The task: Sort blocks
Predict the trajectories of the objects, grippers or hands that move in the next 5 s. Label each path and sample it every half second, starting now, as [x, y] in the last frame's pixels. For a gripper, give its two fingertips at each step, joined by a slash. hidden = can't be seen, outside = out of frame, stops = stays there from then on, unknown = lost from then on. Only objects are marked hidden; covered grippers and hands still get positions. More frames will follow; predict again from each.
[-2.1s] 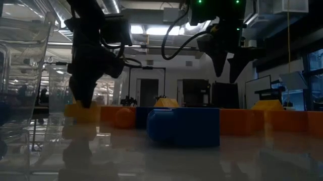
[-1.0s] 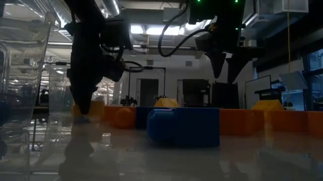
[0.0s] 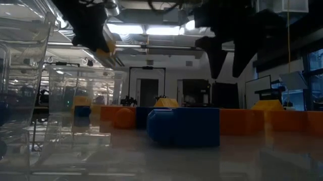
yellow block: [105, 49] [98, 67] [93, 106] [89, 107] [87, 107] stops
orange block: [228, 122] [228, 122] [228, 122] [228, 122] [228, 122] [227, 122] [214, 106] [217, 54] [234, 5] hidden hidden
robot's left gripper: [104, 55]/[107, 52] [98, 66]/[102, 65] [96, 75]/[102, 76] stops
robot's right gripper: [234, 78]/[214, 79] [257, 66]/[224, 67] [247, 87]/[223, 91] [225, 95]/[223, 99] [231, 121]/[230, 119] [222, 136]/[224, 129] [217, 129]/[218, 125] [218, 56]/[217, 61] outside/[279, 3] outside outside

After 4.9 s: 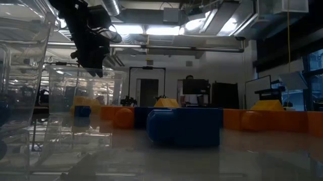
orange block: [120, 113] [120, 113] [120, 113] [120, 113] [120, 113] [120, 113] [120, 113] [121, 113] [122, 113] [129, 94] [137, 56]
robot's left gripper: [95, 75]/[101, 76] [95, 75]/[101, 76] [99, 73]/[103, 74] [108, 51]/[112, 49] [110, 48]/[109, 38] [106, 88]/[104, 84] [111, 104]/[112, 104] [111, 117]/[111, 118] [112, 116]/[112, 117] [116, 102]/[116, 102] [130, 61]/[130, 57]
robot's right gripper: outside outside outside outside outside outside outside outside outside outside [215, 17]/[211, 18]

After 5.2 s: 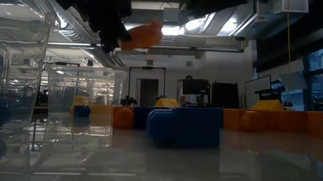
orange block: [140, 37] [137, 33] [138, 33] [136, 29] [134, 25] [133, 23] hidden hidden hidden hidden hidden
robot's left gripper: [130, 48]/[129, 41] [126, 42]/[125, 33] [125, 43]/[125, 34] [125, 43]/[124, 34] [120, 34]/[116, 23] [115, 30]/[110, 18] [109, 44]/[106, 34] [109, 47]/[106, 38] stops
robot's right gripper: [193, 17]/[187, 9] [159, 25]/[154, 8] [152, 39]/[147, 25] [146, 38]/[142, 30] [145, 34]/[141, 25] [147, 32]/[143, 23] [165, 9]/[158, 3] outside outside outside outside

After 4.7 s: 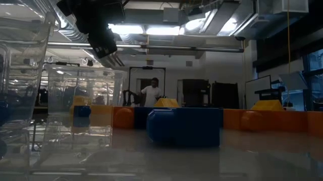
robot's left gripper: [110, 47]/[106, 38] [110, 47]/[106, 38] [110, 47]/[105, 38] [111, 47]/[106, 39] [111, 47]/[106, 39] [111, 47]/[105, 39] [110, 47]/[104, 38] [104, 43]/[97, 34] [104, 43]/[97, 33] [104, 43]/[97, 34] [99, 23]/[91, 13]
robot's right gripper: outside outside outside [242, 23]/[240, 25] [223, 69]/[220, 69] [225, 102]/[222, 101] [226, 107]/[223, 106] [231, 119]/[228, 117] [215, 120]/[214, 117] [210, 119]/[209, 117] [210, 119]/[209, 117]

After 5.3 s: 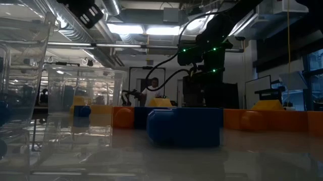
blue block: hidden [191, 93] [158, 54] [144, 39] [146, 42] [147, 44] [146, 44] [145, 44] [138, 38] [122, 24] hidden
robot's left gripper: [88, 4]/outside [80, 4]/outside [78, 29]/[72, 21] [108, 11]/[101, 5] [134, 21]/[131, 20] [139, 26]/[138, 27] [139, 32]/[139, 33] [145, 48]/[144, 49] [144, 48]/[144, 48] [131, 29]/[131, 29] outside
robot's right gripper: [210, 118]/[209, 116] [195, 98]/[195, 98] [150, 58]/[151, 60] [143, 48]/[144, 50] [145, 51]/[147, 53] [145, 52]/[148, 53] [145, 52]/[148, 53] [146, 53]/[148, 54] [145, 52]/[148, 53] [147, 53]/[150, 52] [167, 66]/[169, 65]

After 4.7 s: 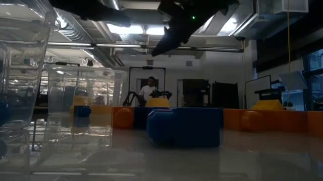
blue block: [116, 18] hidden hidden [29, 8] [22, 15] [15, 20] hidden hidden hidden hidden hidden
robot's left gripper: [121, 16]/[121, 16] outside outside outside outside outside outside outside outside outside outside
robot's right gripper: [153, 56]/[155, 55] [172, 70]/[173, 69] [184, 84]/[186, 83] [188, 99]/[188, 96] [201, 102]/[200, 99] [199, 102]/[199, 99] [199, 102]/[199, 99] [199, 101]/[199, 99] [199, 113]/[200, 109] [202, 120]/[202, 117] [201, 121]/[201, 119]

